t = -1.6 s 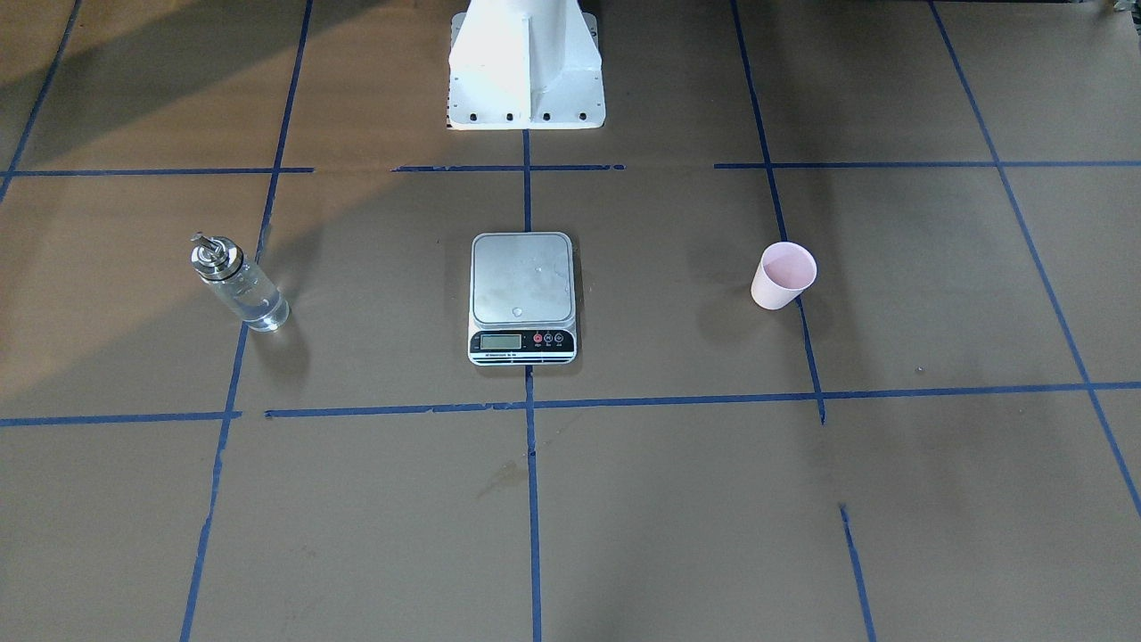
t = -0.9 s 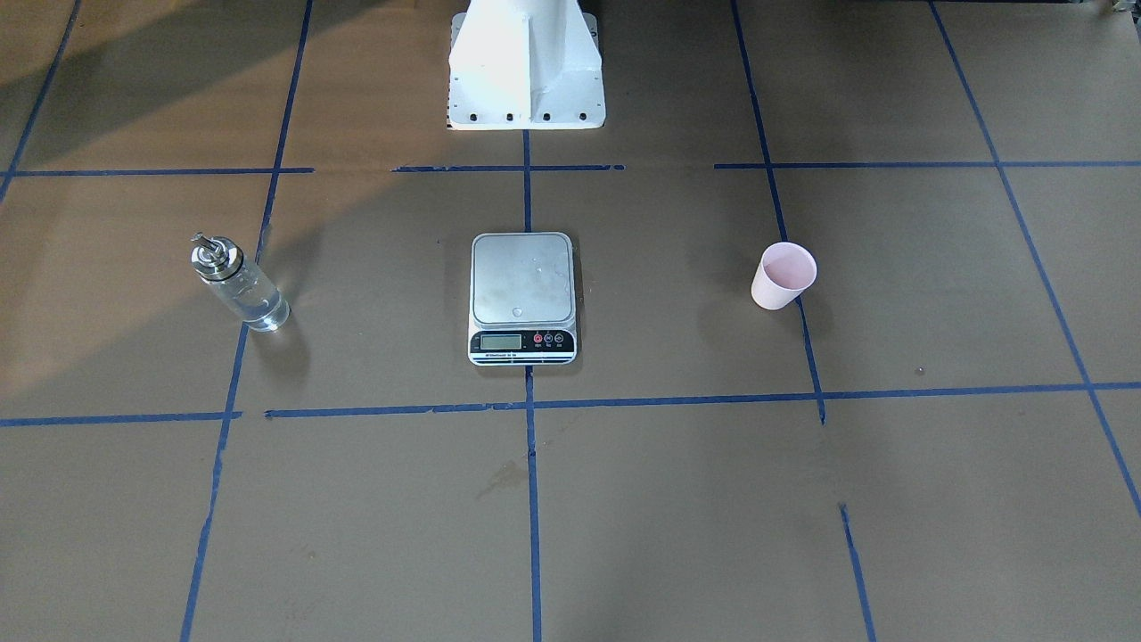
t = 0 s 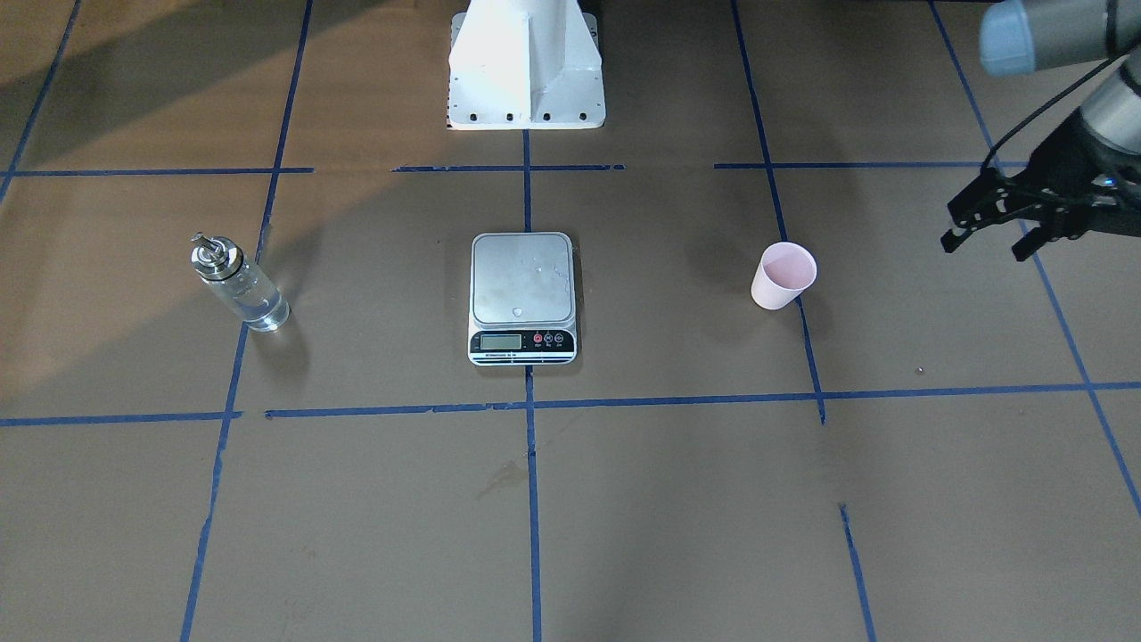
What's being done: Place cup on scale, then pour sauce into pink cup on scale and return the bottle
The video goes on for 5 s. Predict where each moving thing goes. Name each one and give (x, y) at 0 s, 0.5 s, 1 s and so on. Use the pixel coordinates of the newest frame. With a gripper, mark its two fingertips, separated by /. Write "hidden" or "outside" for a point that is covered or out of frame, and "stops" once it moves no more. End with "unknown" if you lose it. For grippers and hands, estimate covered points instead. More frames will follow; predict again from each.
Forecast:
pink cup: (783, 276) (783, 276) (783, 276) (776, 275) (731, 267) (686, 258) (622, 255) (555, 252) (523, 251) stops
robot's left gripper: (1011, 257)/(945, 248) (871, 252)/(817, 255) (840, 269)/(789, 274) (819, 268)/(782, 271) (794, 264)/(792, 264) (724, 252)/(723, 252) (594, 233)/(593, 233) (552, 237)/(550, 238) (547, 237)/(543, 239) (591, 215)/(540, 226) (742, 230)/(667, 235)

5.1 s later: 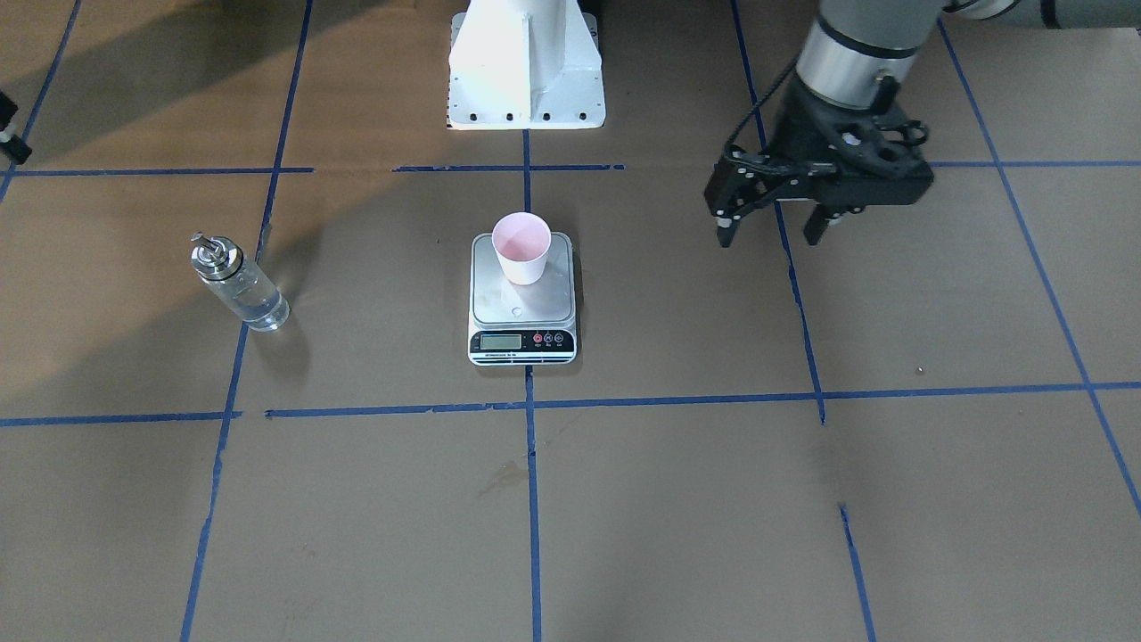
clear bottle with metal spout: (241, 284) (241, 284) (241, 284) (241, 284) (241, 284) (241, 284) (247, 283) (270, 281) (292, 279) (317, 275) (346, 267)
robot's left gripper: (804, 240)/(725, 241) (1031, 268)/(936, 254) (1101, 279)/(1003, 264) (1107, 281)/(1010, 266) (1107, 281)/(1010, 267) (1107, 283)/(1010, 269) (1108, 283)/(1011, 269) (1125, 283)/(1026, 268) outside/(1130, 282) outside outside
robot's right gripper: (27, 158)/outside (175, 172)/(105, 169) (237, 218)/(170, 211) (263, 254)/(196, 246) (281, 276)/(214, 268) (279, 290)/(211, 281) (273, 303)/(210, 295) (280, 304)/(226, 302) (318, 300)/(261, 301) (344, 295)/(296, 291) (371, 280)/(346, 268)

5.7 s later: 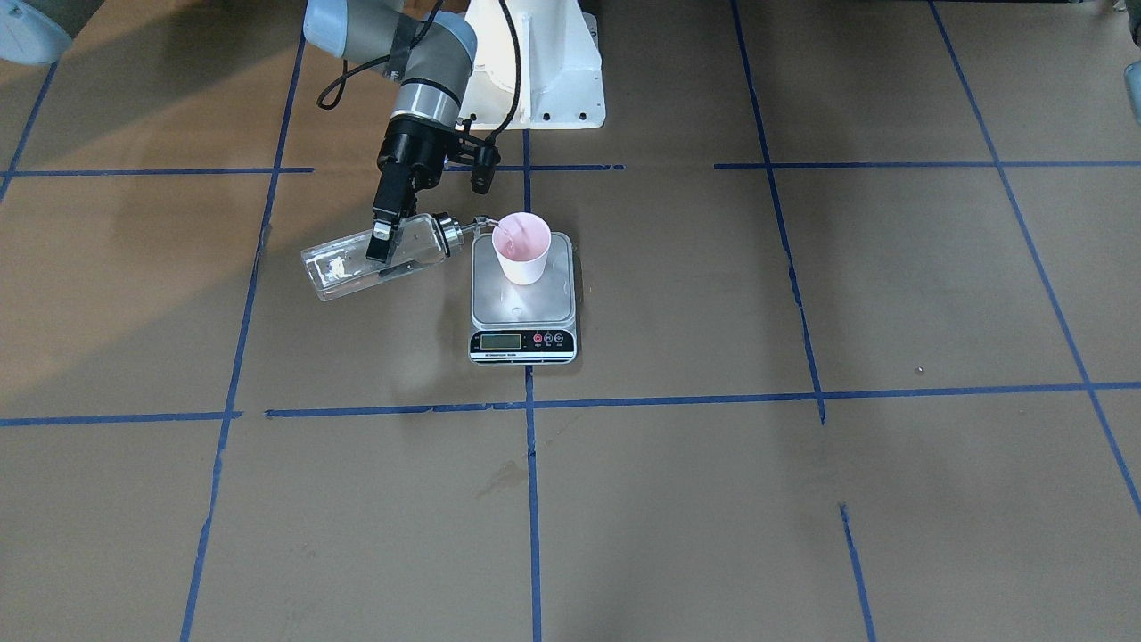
clear bottle with metal spout: (387, 255) (390, 250) (399, 247) (408, 244) (416, 240) (359, 264) (276, 300) (231, 301) (200, 300) (207, 297) (214, 293)
robot's right gripper: (379, 277)/(374, 262) (381, 272)/(383, 256) (390, 270)/(388, 254) (410, 266)/(394, 253) (434, 260)/(400, 254) (408, 276)/(359, 277) (303, 320)/(248, 322) (250, 320)/(199, 321) (226, 321)/(176, 319) (239, 316)/(190, 315) (247, 311)/(191, 310)

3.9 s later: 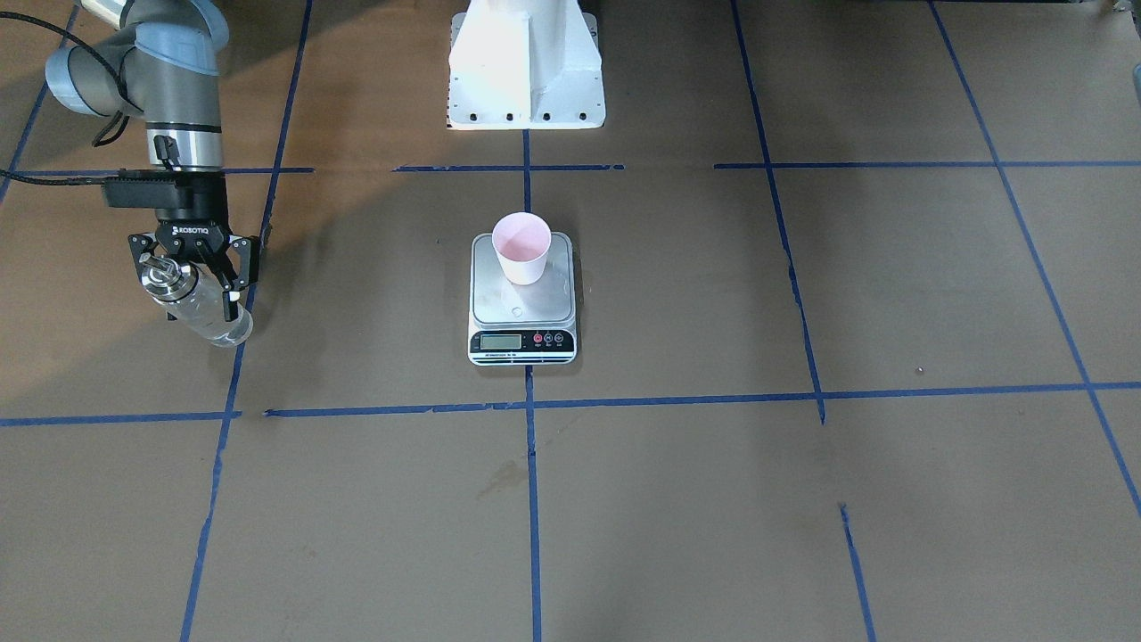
robot's right gripper: (228, 320)/(178, 318) (234, 318)/(185, 317) (244, 313)/(193, 312) (259, 291)/(191, 287) (249, 220)/(178, 211) (162, 136)/(76, 134) outside outside outside outside outside

